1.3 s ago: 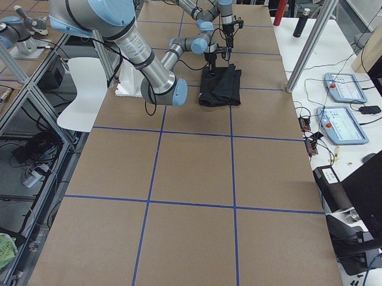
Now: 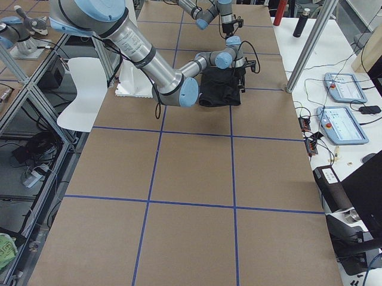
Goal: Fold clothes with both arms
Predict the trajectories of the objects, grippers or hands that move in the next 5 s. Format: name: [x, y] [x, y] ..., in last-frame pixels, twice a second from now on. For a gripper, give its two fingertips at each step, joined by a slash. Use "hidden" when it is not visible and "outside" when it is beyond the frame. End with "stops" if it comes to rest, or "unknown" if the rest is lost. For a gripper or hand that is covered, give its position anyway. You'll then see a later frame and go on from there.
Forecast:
robot's left gripper: [232, 49]/[230, 53] [231, 48]/[229, 51] [231, 38]/[228, 42] [236, 17]/[231, 23] [228, 1]/[225, 7] outside/[214, 1] outside outside stops
robot's right gripper: [243, 92]/[243, 92] [243, 90]/[243, 90] [237, 95]/[238, 101] [228, 121]/[232, 133] [213, 162]/[219, 178] [196, 183]/[199, 204] [195, 184]/[198, 205] [196, 182]/[198, 203] stops

